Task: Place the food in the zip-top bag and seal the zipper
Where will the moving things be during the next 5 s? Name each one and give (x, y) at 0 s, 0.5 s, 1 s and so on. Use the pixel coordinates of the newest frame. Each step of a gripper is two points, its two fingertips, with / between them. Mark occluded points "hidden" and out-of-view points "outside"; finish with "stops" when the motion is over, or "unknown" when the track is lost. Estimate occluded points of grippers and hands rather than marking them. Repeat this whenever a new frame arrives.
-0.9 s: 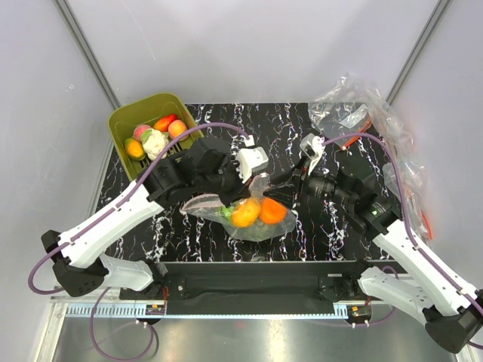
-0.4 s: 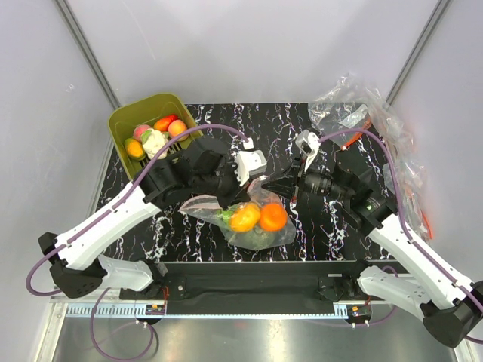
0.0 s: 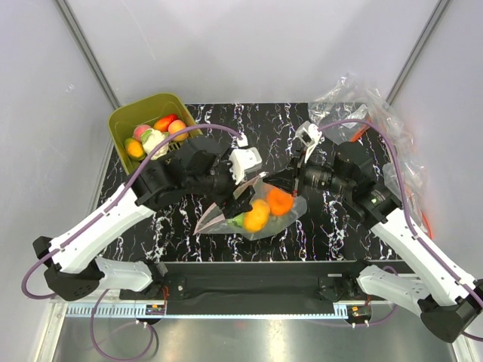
clear zip-top bag with pink zipper: (253, 209) (253, 210) (257, 206) (249, 208) (249, 213) (252, 213) (252, 213) (253, 215) (254, 215) (260, 215) (267, 213)
round orange: (278, 201) (278, 213) (284, 206) (277, 210) (276, 215) (278, 217) (277, 219) (278, 220) (281, 220) (286, 221) (294, 215)
yellow-orange mango: (256, 216) (249, 215) (255, 212) (247, 212) (247, 219) (247, 218) (246, 217) (247, 220) (250, 221) (255, 221) (265, 219)
small green striped watermelon: (240, 216) (238, 209) (245, 205) (238, 205) (235, 212) (239, 209) (240, 208) (240, 211) (241, 212) (247, 213) (254, 212)
gray-green netted melon: (273, 221) (267, 229) (276, 221) (266, 225) (264, 231) (266, 231) (266, 232) (267, 235) (269, 235) (275, 236) (283, 232)
robot's left gripper: (242, 183)/(252, 208) (252, 166)/(263, 189) (258, 179)/(259, 179) (255, 183)/(255, 183) (255, 189)/(255, 189) (247, 171)/(255, 191) (258, 170)/(264, 185) (263, 176)/(264, 179) (263, 175)/(265, 183) (265, 181)/(265, 181) (261, 188)/(261, 188)
robot's right gripper: (264, 178)/(264, 178) (267, 180)/(267, 180) (269, 180)/(269, 180) (268, 188)/(275, 176) (262, 184)/(264, 179) (261, 183)/(261, 183) (261, 185)/(261, 185) (262, 185)/(262, 185) (263, 186)/(263, 186) (266, 186)/(266, 186) (279, 179)/(279, 179)

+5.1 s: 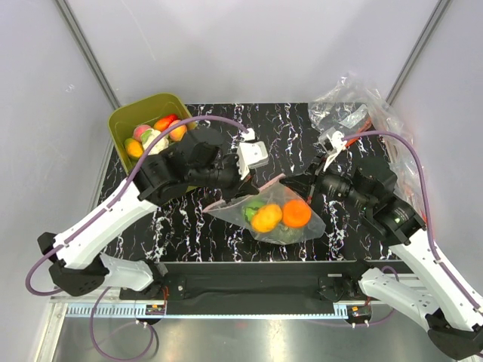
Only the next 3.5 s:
clear zip-top bag with pink zipper: (269, 212) (273, 196) (266, 189) (249, 182) (226, 167) (216, 165) (209, 164) (209, 164)
round orange: (296, 213) (296, 195) (288, 188) (270, 182) (247, 167) (236, 164) (229, 161) (229, 161)
yellow-orange mango: (266, 218) (275, 204) (270, 197) (253, 188) (229, 173) (219, 170) (214, 167) (214, 167)
small green striped watermelon: (256, 211) (258, 204) (251, 203) (235, 198) (214, 187) (207, 187) (202, 187) (202, 187)
gray-green netted melon: (284, 231) (283, 217) (274, 212) (259, 205) (239, 192) (232, 189) (229, 188) (229, 188)
robot's left gripper: (259, 190)/(259, 190) (244, 193)/(244, 193) (223, 204)/(223, 204) (200, 190)/(200, 190) (176, 178)/(176, 178) (145, 175)/(174, 172) (161, 192)/(185, 198) (144, 201)/(171, 209)
robot's right gripper: (281, 177)/(281, 177) (297, 157)/(297, 157) (291, 149)/(291, 149) (268, 139)/(268, 139) (235, 123)/(235, 123) (237, 116)/(261, 113) (300, 167)/(325, 162) (323, 193)/(347, 194)

